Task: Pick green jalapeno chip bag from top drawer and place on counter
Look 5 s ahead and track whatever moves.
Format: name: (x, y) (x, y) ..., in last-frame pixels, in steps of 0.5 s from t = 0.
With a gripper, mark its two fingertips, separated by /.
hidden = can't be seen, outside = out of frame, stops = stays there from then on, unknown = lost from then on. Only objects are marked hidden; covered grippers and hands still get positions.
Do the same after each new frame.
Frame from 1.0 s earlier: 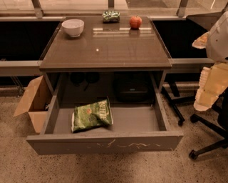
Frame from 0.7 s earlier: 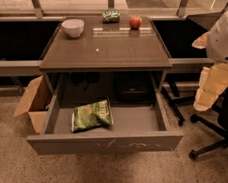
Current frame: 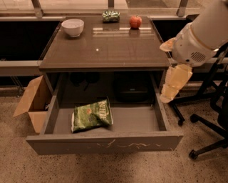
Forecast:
green jalapeno chip bag: (92, 115) (92, 115) (92, 115) (92, 115) (92, 115) (92, 115) (92, 115) (93, 116) (92, 114) (98, 107) (108, 96)
robot gripper: (161, 48)/(164, 100) (145, 57)/(149, 105) (129, 66)/(135, 109) (115, 74)/(122, 113) (106, 81)/(112, 116) (96, 88)/(103, 119) (89, 93)/(95, 122) (87, 102)/(92, 120) (88, 107)/(89, 115) (94, 99)/(95, 107) (106, 87)/(105, 96)

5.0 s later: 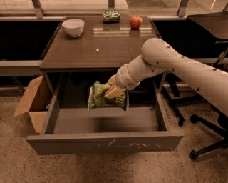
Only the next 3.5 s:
green jalapeno chip bag: (108, 96) (110, 86) (114, 66) (116, 46) (117, 40) (118, 36) (117, 42) (116, 48)
robot gripper: (106, 87)/(105, 96) (107, 77)/(107, 87) (111, 57)/(110, 67) (114, 37)/(113, 47) (116, 32)/(115, 41) (118, 29)/(116, 37) (119, 22)/(117, 43) (119, 16)/(117, 50)

